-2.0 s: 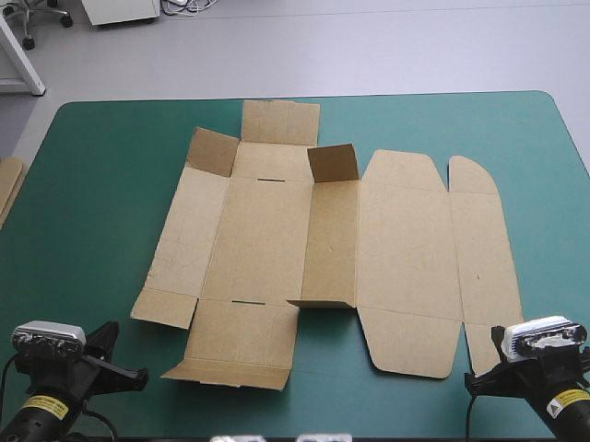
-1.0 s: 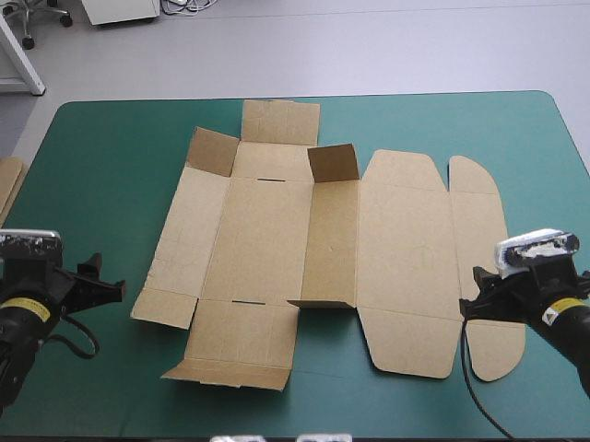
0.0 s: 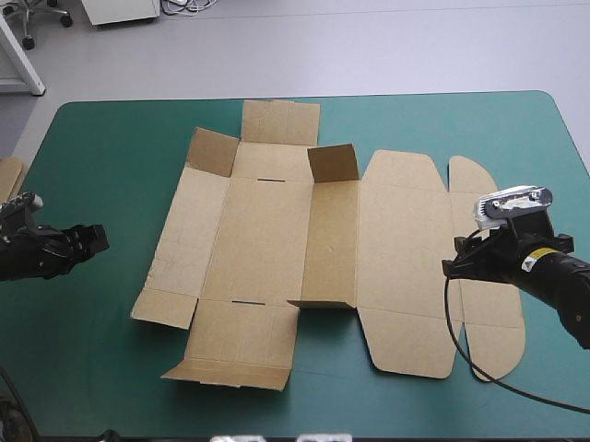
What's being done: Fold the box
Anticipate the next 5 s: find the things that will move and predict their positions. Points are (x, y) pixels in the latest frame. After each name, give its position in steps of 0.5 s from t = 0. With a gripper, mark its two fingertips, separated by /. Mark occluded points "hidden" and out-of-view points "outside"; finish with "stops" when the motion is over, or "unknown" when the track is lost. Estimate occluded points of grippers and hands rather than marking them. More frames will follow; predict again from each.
brown cardboard box: (332, 253) (332, 253) (332, 253) (333, 253) (330, 248) (318, 229) (308, 220) (305, 238) (301, 257) (313, 269) (335, 277)
left gripper: (96, 234)/(100, 243) (133, 249)/(132, 260) (169, 264)/(165, 278) (181, 266)/(178, 274) (181, 261)/(178, 265) (182, 222)/(180, 226) (196, 180)/(194, 182) (211, 162)/(210, 162) (225, 144)/(226, 141) (244, 145)/(245, 143) (266, 157)/(267, 158)
right gripper: (456, 242)/(460, 240) (452, 243)/(456, 241) (448, 243)/(452, 241) (448, 243)/(451, 241) (446, 243)/(450, 241) (446, 241)/(449, 239) (448, 236)/(451, 234) (451, 232)/(455, 231) (454, 229)/(458, 227) (466, 209)/(470, 207) (484, 180)/(487, 178)

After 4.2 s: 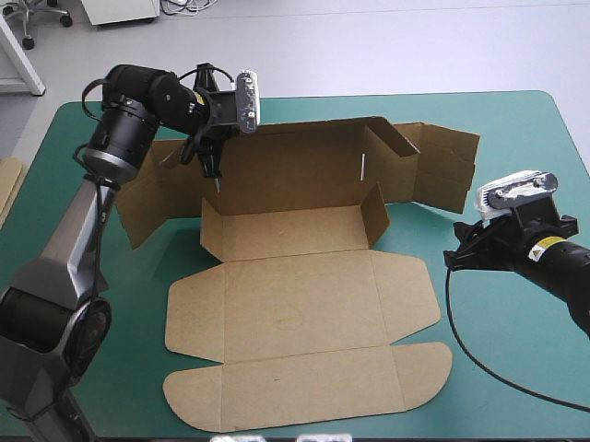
brown cardboard box: (300, 263) (321, 272) (343, 280) (356, 285) (356, 285) (357, 285) (355, 283) (353, 282) (350, 283) (346, 286) (341, 288)
left gripper: (230, 137)/(231, 134) (252, 150)/(253, 149) (274, 162)/(274, 164) (288, 169)/(288, 173) (288, 169)/(288, 173) (294, 169)/(294, 172) stops
right gripper: (455, 227)/(459, 226) (473, 199)/(476, 196) (490, 170)/(493, 167) (496, 134)/(498, 132) (483, 88)/(486, 86) (473, 110)/(476, 107) (476, 123)/(479, 121) (478, 136)/(480, 133) (471, 150)/(473, 147) (461, 186)/(462, 182) (449, 213)/(450, 209)

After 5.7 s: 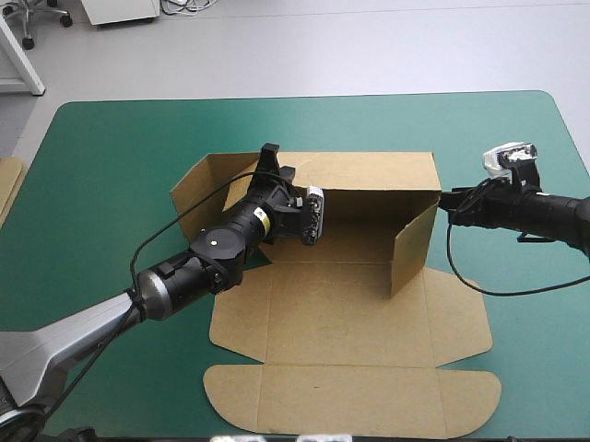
left gripper: (295, 171)/(295, 175) (295, 171)/(295, 175) (295, 171)/(295, 175) (295, 171)/(295, 175) (295, 171)/(295, 175) (296, 171)/(296, 175) (296, 171)/(296, 175) (295, 171)/(295, 176) (311, 170)/(313, 203) (319, 183)/(328, 224) (277, 198)/(296, 233)
right gripper: (439, 202)/(440, 198) (429, 234)/(430, 231) (420, 239)/(421, 235) (412, 243)/(413, 239) (409, 241)/(411, 238) (416, 228)/(419, 225) (406, 226)/(409, 223) (406, 224)/(410, 221) stops

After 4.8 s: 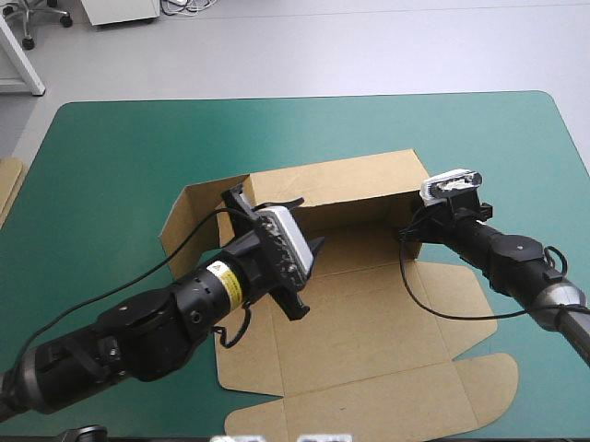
brown cardboard box: (344, 295) (344, 295) (344, 295) (344, 295) (353, 297) (357, 288) (360, 279) (359, 273) (357, 268) stops
left gripper: (303, 200)/(324, 239) (237, 196)/(256, 224) (172, 193)/(189, 209) (105, 189)/(122, 194) (35, 171)/(63, 169) (67, 173)/(78, 173) (77, 175)/(83, 175) (83, 177)/(89, 177) (89, 179)/(94, 179) stops
right gripper: (401, 224)/(407, 221) (402, 223)/(408, 220) (402, 221)/(409, 219) (403, 220)/(409, 217) (411, 208)/(417, 205) (422, 174)/(428, 172) (418, 162)/(424, 160) (415, 161)/(419, 159) (411, 160)/(415, 158) (418, 172)/(421, 170) (414, 174)/(417, 172)

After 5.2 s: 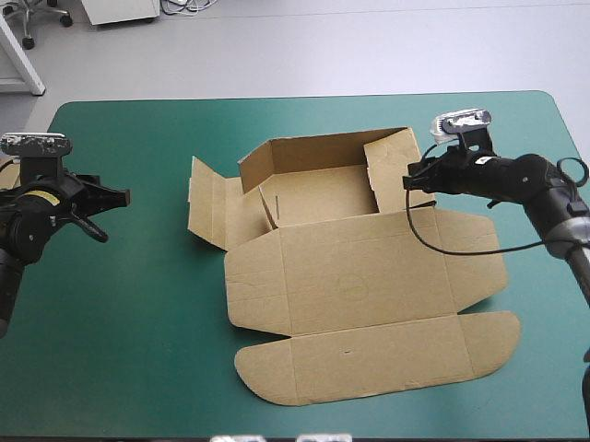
brown cardboard box: (356, 264) (356, 264) (355, 261) (355, 258) (357, 239) (360, 207) (362, 191) (365, 197) (372, 198) (379, 195) (393, 190)
left gripper: (94, 180)/(99, 180) (96, 180)/(100, 180) (98, 181)/(103, 181) (100, 183)/(105, 183) (107, 182)/(112, 182) (117, 179)/(121, 181) (142, 176)/(145, 178) (187, 170)/(189, 174) (234, 156)/(235, 159) (258, 145)/(259, 149) (278, 124)/(279, 127)
right gripper: (408, 169)/(411, 167) (401, 172)/(408, 171) (400, 173)/(407, 172) (400, 174)/(407, 173) (418, 159)/(425, 158) (451, 133)/(456, 132) (471, 117)/(475, 116) (473, 117)/(477, 116) (478, 119)/(482, 118) (479, 117)/(483, 116) (481, 114)/(485, 113)

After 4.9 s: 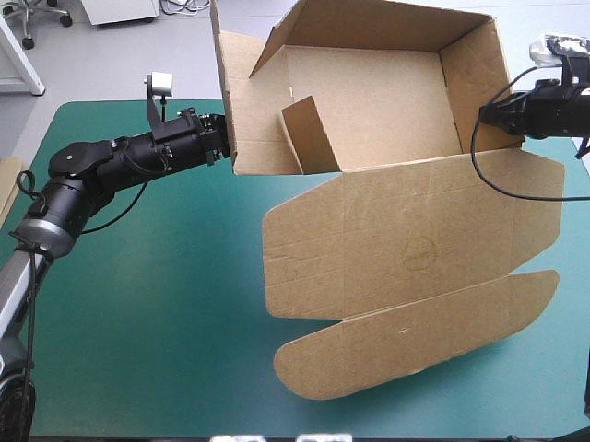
brown cardboard box: (391, 189) (403, 194) (399, 200) (380, 202) (358, 200) (343, 201) (337, 203) (326, 204) (301, 209) (295, 203) (291, 203)
left gripper: (275, 124)/(276, 128) (293, 122)/(293, 125) (297, 109)/(297, 113) (294, 126)/(294, 130) (285, 123)/(285, 128) (276, 122)/(276, 126) (257, 121)/(257, 125) (242, 126)/(242, 131) (224, 124)/(224, 129) (211, 120)/(211, 125) (221, 122)/(221, 127)
right gripper: (480, 114)/(485, 113) (483, 116)/(488, 115) (470, 119)/(475, 118) (451, 120)/(456, 120) (427, 122)/(431, 121) (411, 123)/(416, 122) (405, 124)/(410, 123) (395, 126)/(399, 125) (370, 129)/(374, 128) (365, 125)/(369, 124) (361, 125)/(366, 124)

